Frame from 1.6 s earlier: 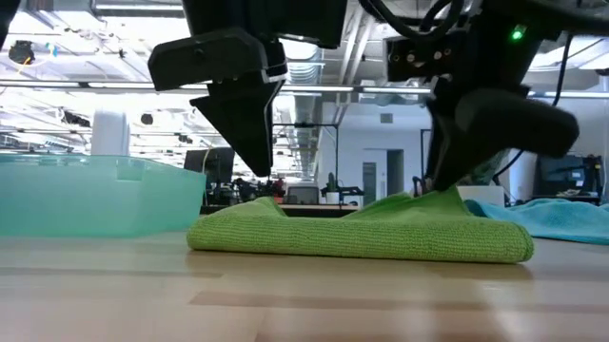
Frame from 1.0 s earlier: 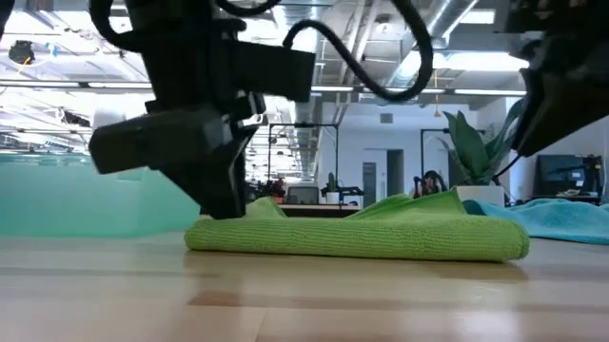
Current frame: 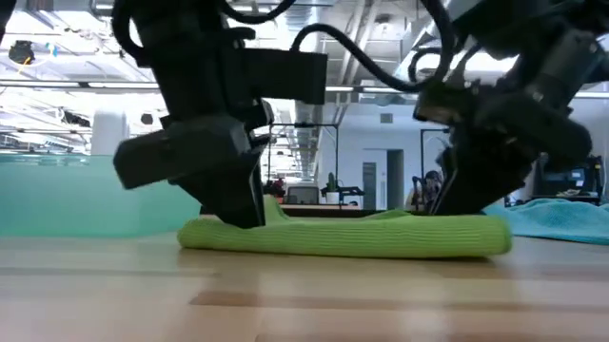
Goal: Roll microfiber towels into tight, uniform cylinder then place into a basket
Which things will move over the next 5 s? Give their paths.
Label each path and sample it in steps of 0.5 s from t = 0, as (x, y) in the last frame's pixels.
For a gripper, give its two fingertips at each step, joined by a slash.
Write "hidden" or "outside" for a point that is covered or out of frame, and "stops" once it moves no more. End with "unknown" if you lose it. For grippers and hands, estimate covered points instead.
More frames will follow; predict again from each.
green microfiber towel: (345, 233) (350, 232) (353, 231) (360, 229) (396, 229) (403, 230) (403, 230) (403, 230) (402, 231) stops
robot's left gripper: (260, 230)/(258, 241) (277, 215)/(272, 227) (279, 200)/(276, 213) (262, 223)/(259, 235) (293, 216)/(291, 227) (362, 175)/(365, 184) (348, 220)/(351, 230) (370, 209)/(374, 218) (334, 193)/(338, 202) (328, 213)/(331, 223) (328, 221)/(331, 230)
robot's right gripper: (430, 231)/(427, 231) (447, 224)/(444, 225) (412, 156)/(412, 159) (417, 236)/(417, 236) (454, 212)/(454, 216) (461, 166)/(460, 172) (461, 173)/(459, 178) (437, 157)/(435, 162) (434, 167)/(432, 170) (430, 177)/(428, 180) (417, 220)/(415, 221)

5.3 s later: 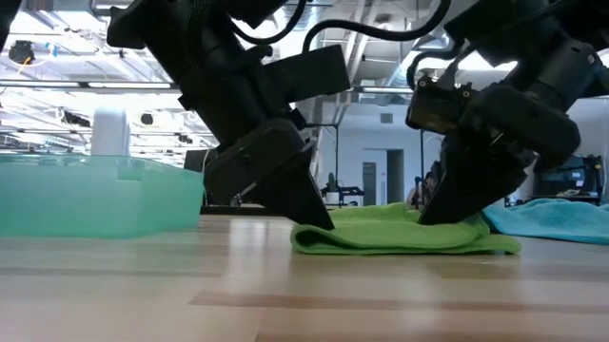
robot's left gripper: (327, 223)/(330, 232) (324, 213)/(326, 223) (310, 118)/(309, 124) (299, 105)/(295, 112) (308, 133)/(306, 137) (307, 140)/(302, 148) (304, 150)/(298, 160) (319, 144)/(315, 150) (328, 203)/(322, 221) (321, 238)/(314, 259) (313, 251)/(310, 266)
robot's right gripper: (420, 241)/(418, 242) (423, 192)/(421, 196) (461, 70)/(451, 80) outside/(483, 6) (502, 44)/(487, 53) (490, 83)/(475, 90) (442, 149)/(432, 149) (497, 151)/(453, 149) (497, 247)/(454, 223) (474, 260)/(444, 237) (458, 255)/(445, 244)

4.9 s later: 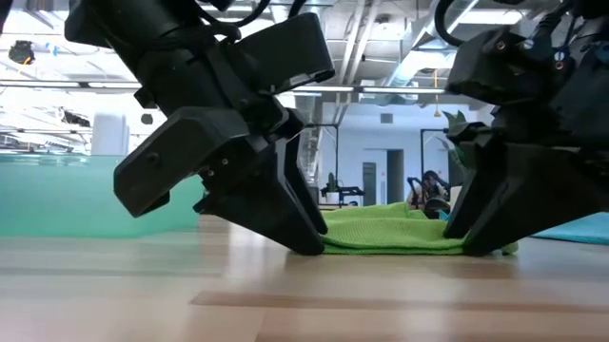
green microfiber towel: (402, 232) (415, 220) (427, 208) (440, 197) (444, 198) (438, 204) (443, 213) (451, 217) (462, 216) stops
robot's left gripper: (316, 248)/(311, 267) (309, 262)/(309, 263) (295, 230)/(295, 230) (298, 161)/(298, 161) (315, 171)/(315, 171) (316, 174)/(316, 174) (332, 178)/(333, 178) (336, 179)/(337, 179) (332, 180)/(335, 180) (355, 94)/(359, 95) (422, 132)/(427, 133)
robot's right gripper: (460, 256)/(444, 242) (457, 252)/(455, 250) (494, 211)/(493, 211) (607, 181)/(602, 182) (579, 166)/(574, 167) (513, 171)/(510, 171) (503, 207)/(502, 207) (505, 222)/(504, 222) (512, 226)/(511, 226) (511, 226)/(510, 226) (514, 231)/(514, 230)

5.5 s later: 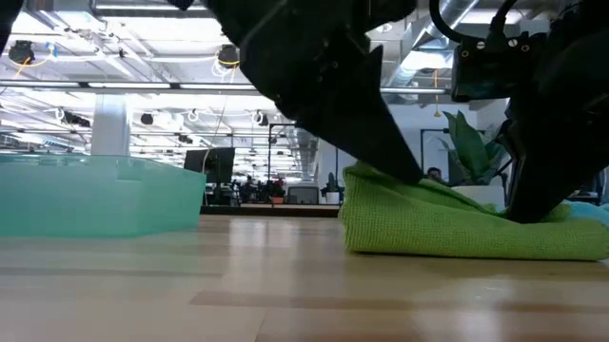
green microfiber towel: (464, 220) (473, 232) (476, 233) (476, 231) stops
robot's left gripper: (411, 182)/(415, 185) (373, 221)/(378, 226) (364, 255)/(370, 261) (361, 257)/(367, 264) (361, 258)/(366, 264) (361, 258)/(367, 264) (361, 258)/(367, 264) (361, 258)/(366, 264) (363, 191)/(368, 197) (449, 206)/(459, 214) (419, 256)/(428, 261)
robot's right gripper: (515, 231)/(514, 231) (516, 231)/(515, 231) (514, 229)/(511, 228) (541, 237)/(531, 228) (586, 208)/(568, 199) (551, 130)/(533, 123) (497, 196)/(494, 194) (489, 242)/(489, 241) (492, 250)/(491, 250) (490, 251)/(489, 250) (495, 253)/(493, 253)

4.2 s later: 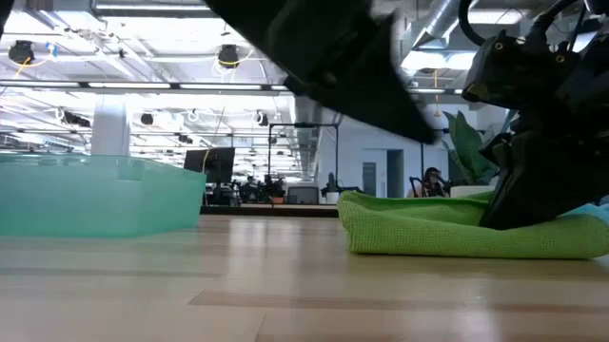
green microfiber towel: (474, 227) (474, 227) (473, 227) (470, 225) (469, 224) (468, 224) (466, 225) (464, 225) (463, 225) (454, 225) (446, 225)
robot's left gripper: (426, 140)/(435, 144) (438, 233)/(447, 240) (418, 259)/(426, 264) (415, 262)/(424, 267) (415, 263)/(423, 268) (410, 264)/(418, 269) (410, 264)/(418, 269) (410, 264)/(418, 269) (409, 264)/(417, 269) (406, 251)/(411, 258) (366, 199)/(364, 211)
robot's right gripper: (492, 251)/(491, 250) (493, 253)/(492, 252) (497, 254)/(491, 252) (524, 168)/(508, 174) outside outside/(541, 143) (577, 270)/(515, 233) (567, 221)/(514, 201) (574, 263)/(520, 235) (547, 272)/(531, 262) (539, 268)/(536, 266)

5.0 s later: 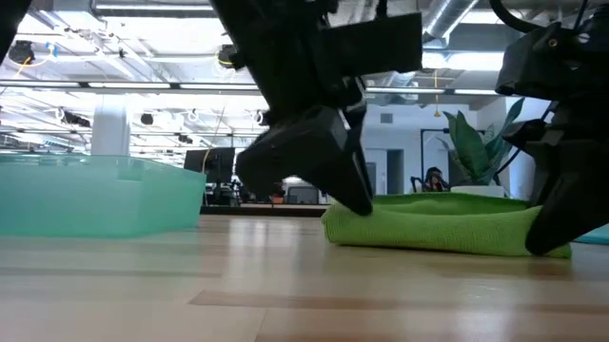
green microfiber towel: (446, 225) (446, 225) (445, 225) (445, 225) (446, 227) (450, 229) (452, 226) (475, 237) (501, 254) (481, 241) (472, 238)
robot's left gripper: (366, 199)/(364, 211) (349, 197)/(346, 208) (335, 185)/(330, 210) (363, 138)/(353, 155) (355, 211)/(348, 236) (348, 237)/(346, 257) (340, 255)/(340, 255) (206, 219)/(206, 207) (241, 198)/(241, 197) (378, 142)/(378, 142) (433, 196)/(433, 196)
robot's right gripper: (539, 268)/(536, 266) (538, 268)/(536, 267) (538, 268)/(536, 267) (538, 268)/(535, 266) (539, 269)/(535, 267) (539, 269)/(535, 267) (550, 269)/(546, 267) outside outside outside outside

